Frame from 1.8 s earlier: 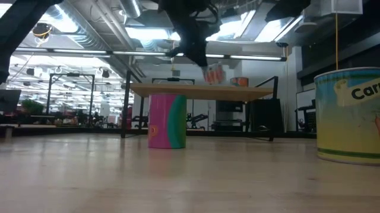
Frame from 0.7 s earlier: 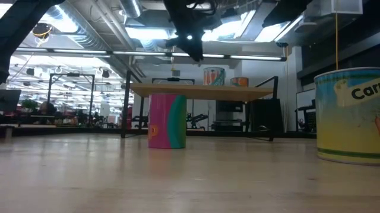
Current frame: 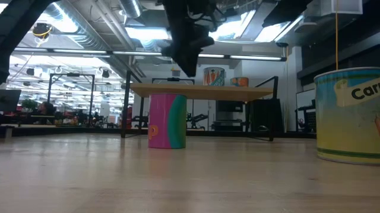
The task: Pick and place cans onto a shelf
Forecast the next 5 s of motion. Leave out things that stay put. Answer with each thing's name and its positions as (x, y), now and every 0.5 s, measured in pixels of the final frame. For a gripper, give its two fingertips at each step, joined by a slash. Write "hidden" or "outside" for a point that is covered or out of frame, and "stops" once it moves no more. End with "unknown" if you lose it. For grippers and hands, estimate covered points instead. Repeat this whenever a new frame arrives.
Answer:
can with carrot pictures: (214, 77) (229, 79) (229, 79) (229, 79) (231, 79) (233, 79) (241, 80) (242, 80) (242, 80) (242, 80) (246, 80)
robot's left gripper: (191, 78)/(194, 78) (221, 65)/(224, 64) (228, 44)/(230, 43) (206, 23)/(208, 23) (199, 23)/(201, 23) stops
robot's right gripper: (266, 24)/(264, 28) (266, 24)/(264, 28) (255, 19)/(255, 23) (229, 39)/(231, 41) (223, 66)/(226, 67) (229, 72)/(232, 72) (246, 73)/(249, 71) (250, 70)/(254, 68) (236, 54)/(239, 56) (226, 65)/(229, 66) (236, 76)/(240, 75)

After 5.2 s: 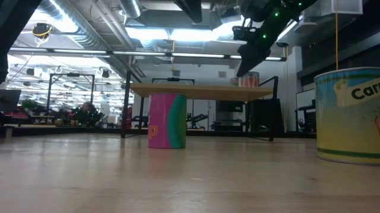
robot's left gripper: (198, 23)/(201, 23) (198, 23)/(201, 23) (199, 23)/(201, 23) (199, 23)/(201, 23) (199, 23)/(201, 23) (197, 25)/(199, 24) (193, 27)/(195, 25) (164, 63)/(166, 62) (158, 88)/(159, 88) (167, 89)/(169, 89) (165, 99)/(168, 99)
robot's right gripper: (239, 78)/(243, 76) (242, 66)/(245, 64) (258, 62)/(263, 58) (260, 76)/(263, 74) (257, 77)/(260, 76) (266, 78)/(269, 75) (271, 49)/(270, 53) (277, 20)/(269, 30) (285, 7)/(273, 20) stops

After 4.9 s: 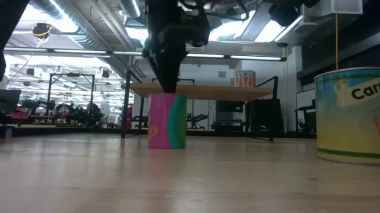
pink and green can: (167, 121) (167, 120) (189, 91) (211, 61) (233, 32) (218, 48) (202, 64) (189, 71) (184, 73) stops
robot's left gripper: (168, 94)/(171, 94) (162, 104)/(164, 105) (168, 102)/(168, 102) (218, 43)/(218, 43) (222, 28)/(222, 28) (206, 45)/(207, 45) (193, 59)/(194, 59) (181, 63)/(182, 63) (177, 65)/(177, 65) (174, 66)/(175, 66) (175, 68)/(176, 68)
robot's right gripper: (286, 6)/(273, 19) (286, 6)/(273, 19) (278, 23)/(273, 28) (281, 35)/(280, 37) stops

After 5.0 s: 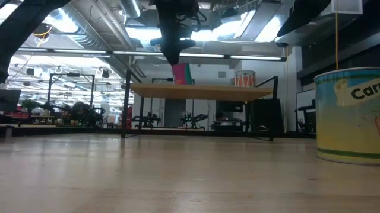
robot's left gripper: (175, 68)/(176, 68) (176, 71)/(178, 72) (179, 69)/(183, 70) (190, 53)/(193, 54) (192, 19)/(194, 18) outside (88, 26)/(89, 24) (9, 62)/(12, 61) outside outside outside
robot's right gripper: (281, 35)/(279, 37) (281, 35)/(279, 37) (281, 35)/(279, 37) (288, 32)/(284, 37) (303, 23)/(295, 34) (310, 15)/(299, 28) (314, 30)/(303, 41) (309, 46)/(298, 56) stops

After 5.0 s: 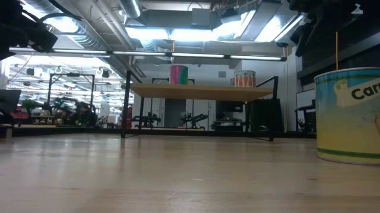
green and red can: hidden (52, 96) hidden hidden (201, 2) (203, 16) (193, 35) (181, 54) (175, 68) (178, 71) (179, 72)
robot's left gripper: outside (54, 68)/(55, 68) outside outside outside (201, 2)/(201, 2) (192, 33)/(192, 33) (177, 51)/(177, 51) (180, 55)/(180, 55) (182, 61)/(183, 61) (181, 61)/(184, 61)

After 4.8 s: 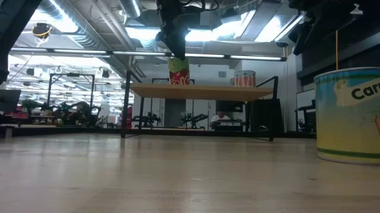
blue and yellow carrots can: (359, 116) (359, 116) (359, 116) (359, 116) (359, 116) (359, 116) (359, 116) (359, 116) (361, 116) (358, 115) (325, 83)
robot's left gripper: (182, 61)/(183, 61) (181, 61)/(184, 60) (181, 61)/(184, 60) (187, 42)/(191, 40) (197, 11)/(199, 7) outside outside outside outside outside outside
robot's right gripper: (307, 45)/(296, 55) (307, 45)/(296, 55) (307, 45)/(296, 55) (307, 45)/(296, 55) (310, 28)/(297, 43) (326, 2)/(303, 25) (343, 42)/(314, 61) (331, 82)/(306, 92) (331, 85)/(316, 92) (321, 88)/(320, 88) (318, 81)/(318, 82)

